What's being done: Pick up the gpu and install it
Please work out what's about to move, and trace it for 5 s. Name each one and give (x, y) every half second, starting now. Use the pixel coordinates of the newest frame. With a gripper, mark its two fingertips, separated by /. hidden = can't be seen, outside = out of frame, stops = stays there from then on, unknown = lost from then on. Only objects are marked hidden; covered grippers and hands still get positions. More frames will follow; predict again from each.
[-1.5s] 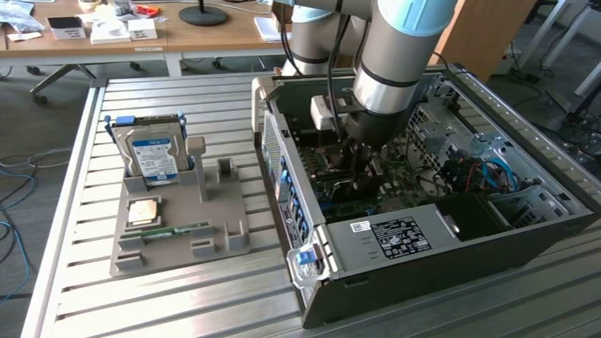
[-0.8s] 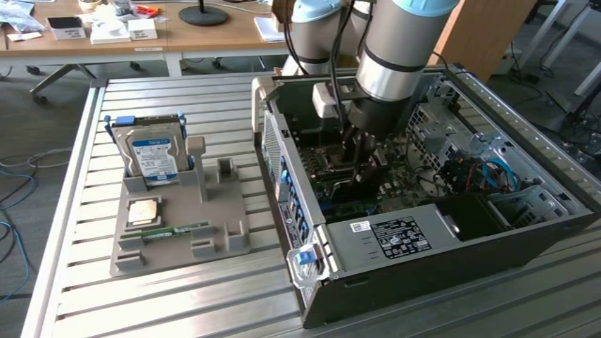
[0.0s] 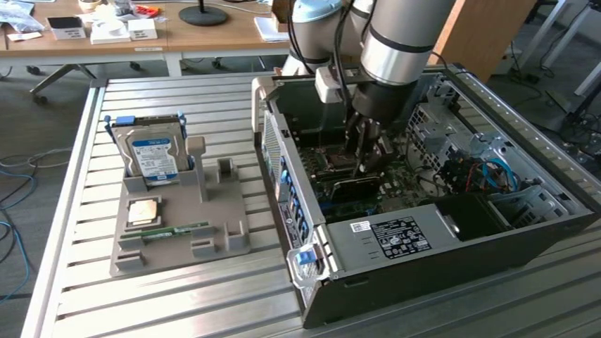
gripper: (349, 154)/(358, 176) (351, 149)/(360, 171) (352, 144)/(362, 166) (353, 140)/(363, 162) (354, 140)/(363, 162) (354, 139)/(364, 161) (354, 139)/(364, 161) (354, 139)/(364, 161) (354, 139)/(364, 161) (355, 144)/(361, 157) (357, 149)/(359, 153)

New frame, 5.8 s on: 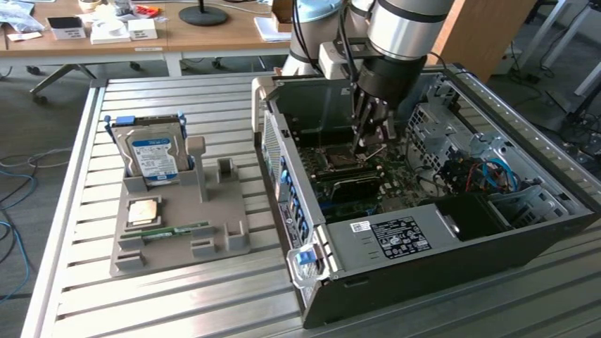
gripper: (358, 151)/(358, 151) (357, 150)/(357, 150) (356, 153)/(356, 154) (354, 157)/(355, 157) (353, 161)/(353, 161) (353, 162)/(353, 162) (352, 164)/(353, 164) (351, 167)/(352, 167) stops

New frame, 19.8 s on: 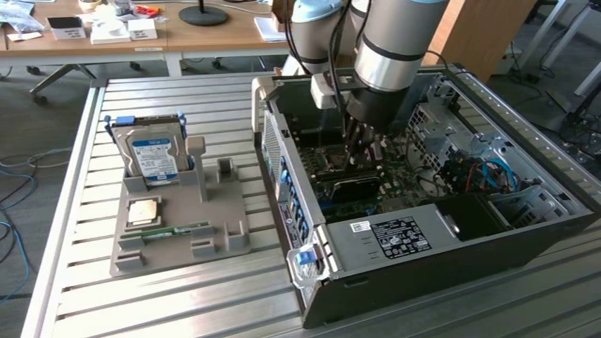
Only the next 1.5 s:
gripper: (349, 167)/(349, 168) (351, 162)/(351, 162) (353, 157)/(353, 157) (354, 153)/(354, 153)

